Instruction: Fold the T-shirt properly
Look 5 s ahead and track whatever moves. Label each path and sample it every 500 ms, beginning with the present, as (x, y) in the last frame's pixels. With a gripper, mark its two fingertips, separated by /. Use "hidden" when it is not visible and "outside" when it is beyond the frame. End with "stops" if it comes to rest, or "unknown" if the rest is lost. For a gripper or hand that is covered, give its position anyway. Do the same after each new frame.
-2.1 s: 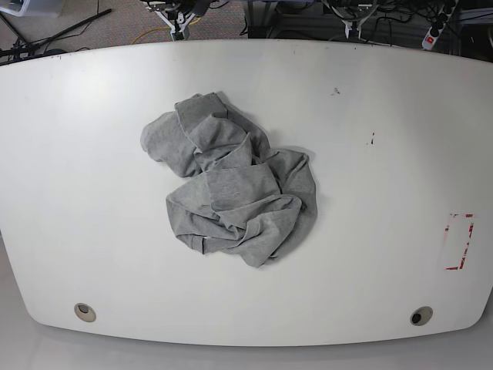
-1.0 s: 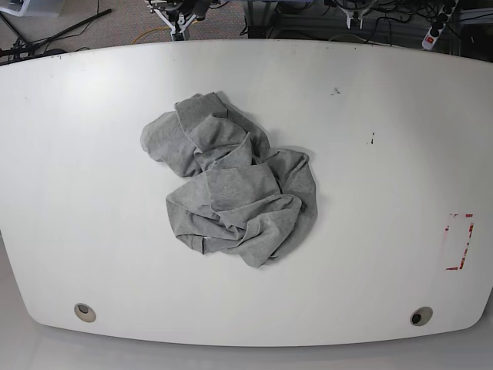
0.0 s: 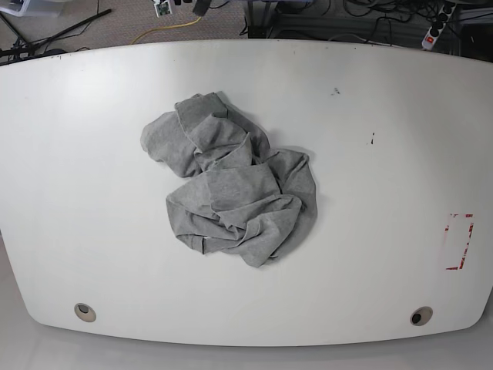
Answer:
robot's left gripper: outside outside (400, 10)/(371, 5) (405, 26)/(362, 20) (404, 39)/(360, 36) (405, 57)/(361, 54) (415, 71)/(371, 67) (427, 78)/(384, 75) (426, 92)/(383, 90) (428, 98)/(384, 94) (425, 106)/(382, 102)
robot's right gripper: outside/(177, 1) outside (167, 11)/(157, 13) (152, 57)/(142, 59) (156, 105)/(140, 108) (180, 160)/(150, 168) (239, 177)/(212, 196) (252, 202)/(228, 221) (242, 204)/(219, 222) (244, 211)/(221, 228) (239, 220)/(236, 222)

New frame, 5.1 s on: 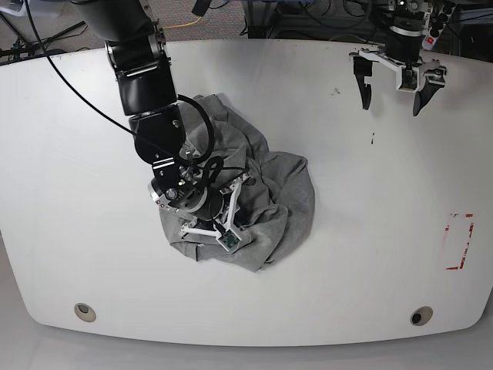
grey T-shirt: (230, 187) (227, 213) (224, 240) (227, 266) (229, 271) (227, 270) (232, 264) (240, 260) (262, 282) (316, 308) (296, 281)
robot's left gripper: (416, 109)/(373, 104) (369, 131)/(325, 120) (318, 148)/(276, 131) (304, 155)/(265, 140) (283, 180)/(245, 168) (272, 194)/(239, 184) (258, 192)/(257, 192) (339, 220)/(338, 220) (431, 270)/(430, 270) outside (491, 351)/(491, 351)
robot's right gripper: (238, 222)/(237, 223) (233, 271)/(231, 273) (223, 363)/(222, 364) outside outside outside outside outside outside outside outside

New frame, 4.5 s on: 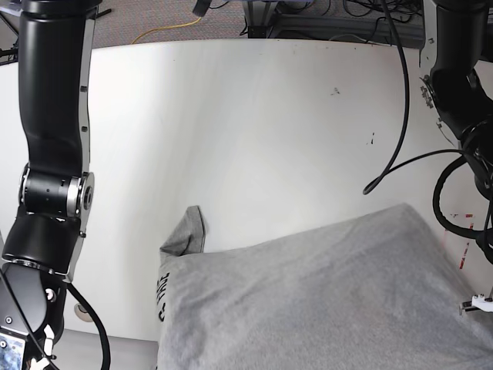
grey T-shirt: (320, 310) (295, 279) (257, 238) (244, 229) (243, 226) (243, 223) (243, 223) (243, 223) (243, 222) (247, 231) (255, 259)
robot's left gripper: outside (488, 348)/(487, 348) (443, 272)/(442, 272) (430, 216)/(429, 215) (441, 194)/(440, 194) (443, 194)/(442, 193) (443, 193)/(442, 193) (442, 193)/(441, 193) (436, 201)/(435, 200) (417, 251)/(416, 251) (421, 297)/(420, 297)
robot's right gripper: outside outside (83, 321)/(82, 321) (101, 226)/(98, 226) (141, 190)/(121, 185) (143, 192)/(129, 181) (153, 198)/(141, 186) (151, 206)/(145, 199) (144, 202)/(143, 201) (108, 242)/(107, 241) (106, 318)/(105, 318)

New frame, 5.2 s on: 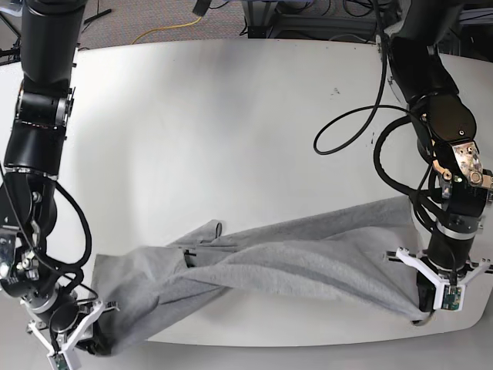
grey T-shirt: (258, 268) (265, 285) (272, 302) (277, 307) (267, 261) (244, 218) (251, 189) (255, 158) (258, 146) (260, 137) (259, 145)
robot's left gripper: (427, 314)/(426, 313) outside outside outside (443, 318)/(442, 317) (425, 231)/(424, 230) (426, 148)/(425, 148) (443, 86)/(442, 86) (471, 58)/(470, 57) (474, 79)/(473, 79) (478, 117)/(477, 117)
robot's right gripper: (101, 346)/(100, 347) outside outside outside (74, 312)/(72, 312) (79, 232)/(77, 233) (95, 153)/(93, 153) (91, 93)/(89, 94) (101, 65)/(99, 65) (105, 70)/(103, 70) (108, 109)/(107, 109)

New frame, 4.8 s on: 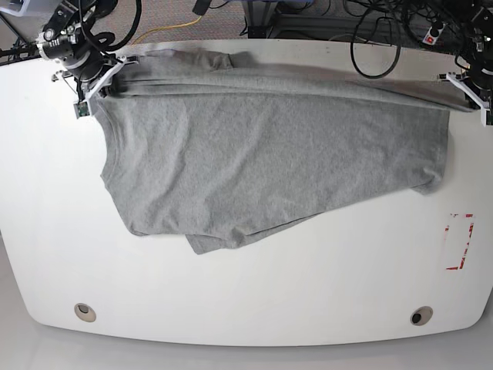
grey T-shirt: (260, 140) (257, 152) (256, 159) (256, 160) (256, 160) (256, 160) (256, 160) (257, 160) (255, 160) (253, 161) (251, 161)
robot's left gripper: (479, 105)/(478, 105) (467, 138)/(466, 138) (451, 152)/(450, 152) (460, 157)/(435, 152) (458, 141)/(432, 134) (449, 134)/(425, 128) (449, 132)/(425, 126) (453, 132)/(428, 125) (456, 131)/(431, 124) (456, 131)/(432, 124) (467, 152)/(441, 145)
robot's right gripper: (110, 90)/(108, 90) (108, 128)/(106, 128) (114, 143)/(108, 142) (119, 137)/(88, 137) (142, 91)/(117, 92) (168, 94)/(146, 94) (161, 96)/(160, 96) (154, 105)/(153, 105) (139, 147)/(137, 147) (109, 160)/(92, 160) (107, 130)/(84, 131)

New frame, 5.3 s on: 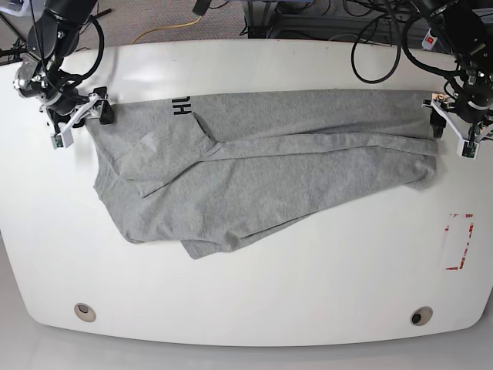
grey T-shirt: (251, 161) (251, 161) (253, 162) (255, 143) (256, 128) stops
robot's left gripper: (466, 148)/(440, 142) (453, 122)/(424, 116) (438, 115)/(427, 114) (443, 92)/(436, 90) (455, 87)/(448, 85) (470, 110)/(446, 103) (473, 116)/(449, 109) stops
robot's right gripper: (108, 123)/(83, 124) (109, 124)/(89, 125) (107, 125)/(104, 125) (108, 99)/(105, 99) (110, 83)/(98, 85) (121, 124)/(92, 131) (162, 183)/(134, 193) (185, 216)/(160, 223) (206, 214)/(182, 221) (205, 218)/(195, 221) (196, 236)/(196, 237)

